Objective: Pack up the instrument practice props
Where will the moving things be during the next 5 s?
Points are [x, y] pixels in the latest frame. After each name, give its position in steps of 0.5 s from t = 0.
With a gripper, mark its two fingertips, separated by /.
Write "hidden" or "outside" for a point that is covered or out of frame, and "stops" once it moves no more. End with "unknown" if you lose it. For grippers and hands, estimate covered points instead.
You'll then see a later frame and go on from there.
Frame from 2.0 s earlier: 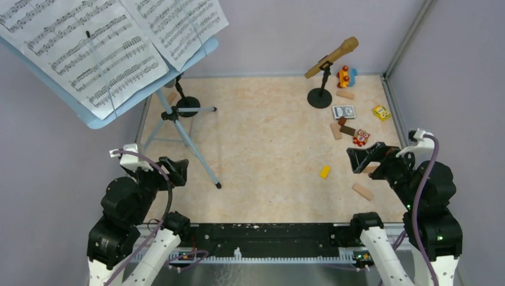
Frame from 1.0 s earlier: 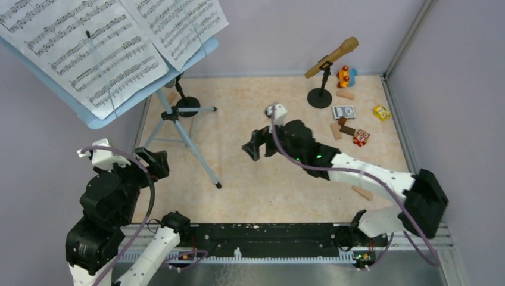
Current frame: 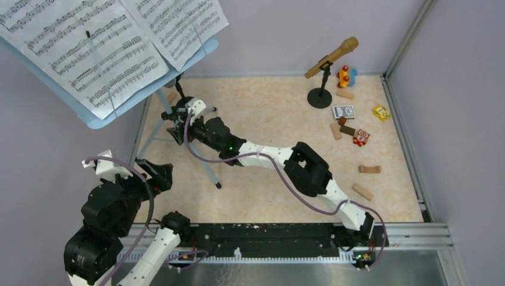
light blue tripod music stand: [142, 85] [161, 84] [199, 84] [222, 81] [186, 82] [206, 81] [252, 81] [275, 81] stops
white sheet music page: [80, 46] [119, 44] [195, 41] [221, 43] [142, 39] [166, 38] [222, 36] [249, 33] stops
white sheet music page: [175, 22] [205, 23] [265, 26] [304, 29] [232, 22] [253, 23] [310, 26] [341, 29] stops
robot's left gripper: [146, 173]/[170, 164] [148, 171]/[172, 162] [150, 174]/[174, 165] [159, 173]/[182, 165] [160, 174]/[183, 166] [168, 175]/[191, 168] [178, 171]/[199, 167] [182, 169]/[204, 165] [184, 159]/[206, 156] [166, 132]/[192, 136] [184, 91]/[207, 105]
robot's right gripper: [167, 130]/[179, 120] [164, 127]/[172, 120] [185, 124]/[193, 119] [212, 115]/[215, 114] [209, 121]/[211, 119] [222, 123]/[225, 121] [260, 121]/[263, 120] [274, 121]/[277, 121] [273, 137]/[287, 134] [288, 159]/[301, 150] [319, 128]/[333, 118]

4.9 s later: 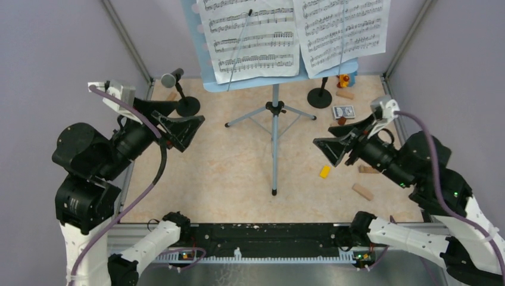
white sheet music page: [250, 34] [250, 34] [250, 34] [250, 34] [251, 34] [252, 33] [252, 33] [251, 32] [248, 32] [238, 31] [186, 34]
robot's left gripper: [179, 102]/[203, 114] [190, 70]/[213, 86] [175, 30]/[207, 62] outside/[225, 24] outside/[222, 18] [215, 6]/[230, 22] [222, 14]/[224, 16] [219, 13]/[219, 13] [216, 13]/[216, 13] [212, 13]/[212, 13] [156, 18]/[156, 18]
robot's right gripper: [314, 138]/[327, 128] [303, 98]/[317, 89] [281, 128]/[292, 117] [289, 144]/[298, 132] [287, 148]/[295, 137] [288, 149]/[296, 137] [278, 116]/[287, 107] [259, 63]/[269, 63] [234, 54]/[244, 56] [232, 53]/[233, 53] [231, 52]/[232, 52]

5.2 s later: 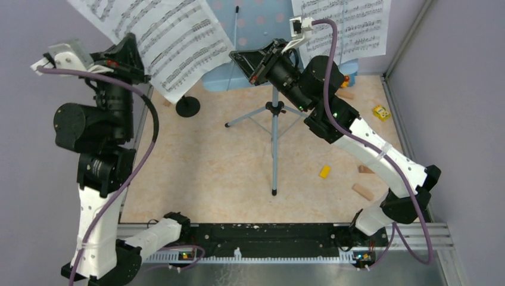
white sheet music page: [158, 36] [160, 89] [193, 134] [195, 150] [183, 152] stops
robot's left gripper: [131, 33]/[131, 33] [145, 102]/[145, 102] [182, 134]/[182, 134] [173, 148]/[173, 148] [156, 158]/[169, 140] [137, 130]/[157, 113] [155, 82]/[183, 93] [211, 20]/[230, 43] [273, 23]/[293, 55] [284, 30]/[317, 46] [275, 28]/[304, 33]
robot's right gripper: [232, 52]/[232, 52] [234, 65]/[246, 61] [275, 124]/[286, 110] [283, 158]/[293, 147] [295, 159]/[308, 151] [316, 155]/[331, 148] [326, 158]/[341, 147] [328, 159]/[343, 148] [334, 160]/[348, 150] [332, 163]/[346, 152] [336, 164]/[351, 154]

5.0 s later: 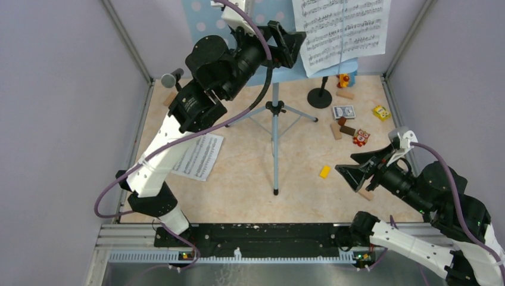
white sheet music page: [342, 29] [342, 29] [342, 29] [342, 29] [342, 29] [341, 29] [339, 29] [337, 30] [314, 39] [251, 64] [189, 89]
robot's left gripper: [275, 28]/[304, 33] [289, 34]/[315, 40] [307, 36]/[327, 45] [319, 39]/[324, 41] [320, 36]/[320, 36] [319, 37]/[319, 37] [319, 39]/[319, 39] [318, 40]/[318, 40] [308, 38]/[308, 38] [250, 39]/[250, 39] [140, 95]/[140, 95]
robot's right gripper: [336, 164]/[351, 154] [336, 165]/[350, 155] [337, 166]/[350, 156] [338, 107]/[359, 99] [335, 55]/[362, 49] [337, 31]/[357, 28] [336, 35]/[348, 32] [331, 36]/[331, 36] [333, 36]/[334, 36] [334, 39]/[334, 39] [331, 44]/[338, 41]

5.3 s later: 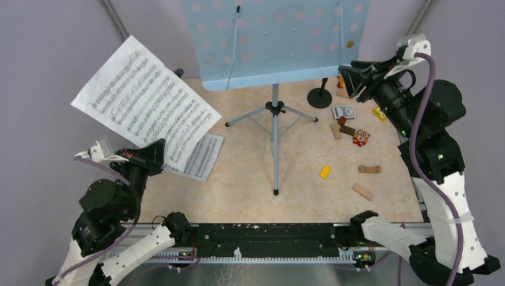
white sheet music page: [146, 106] [189, 129] [190, 126] [185, 135] [179, 150] [177, 152] [178, 156] stops
robot's left gripper: [163, 138]/[163, 138] [204, 151]/[204, 151] [200, 133]/[200, 133] [182, 148]/[182, 148] [178, 160]/[178, 160] [176, 165]/[174, 156] [172, 166]/[175, 145] [178, 172]/[191, 154] [204, 157]/[204, 157] [215, 151]/[215, 151] [217, 146]/[217, 146]
robot's right gripper: [341, 65]/[351, 61] [336, 102]/[345, 98] [327, 115]/[335, 112] [325, 121]/[333, 118] [323, 124]/[331, 121] [323, 125]/[331, 122] [322, 129]/[330, 126] [318, 147]/[328, 144] [319, 155]/[329, 153] stops

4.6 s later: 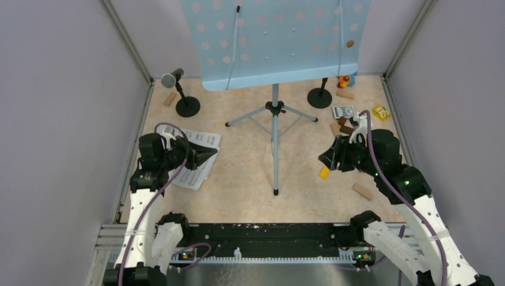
robot's left gripper: [216, 149]/[216, 149] [218, 145]/[218, 145] [217, 145]/[217, 145] [214, 141]/[214, 141] [203, 146]/[208, 137] [182, 147]/[200, 139] [178, 148]/[198, 142] [193, 138]/[210, 134] [242, 114]/[257, 126] [269, 87]/[277, 105] [280, 88]/[283, 98]
robot's right gripper: [320, 156]/[331, 155] [320, 157]/[331, 155] [321, 157]/[331, 156] [321, 157]/[333, 156] [332, 145]/[348, 149] [332, 122]/[348, 128] [332, 89]/[346, 95] [299, 106]/[309, 108] [305, 111]/[311, 117] [313, 136]/[319, 140] [314, 142]/[321, 147]

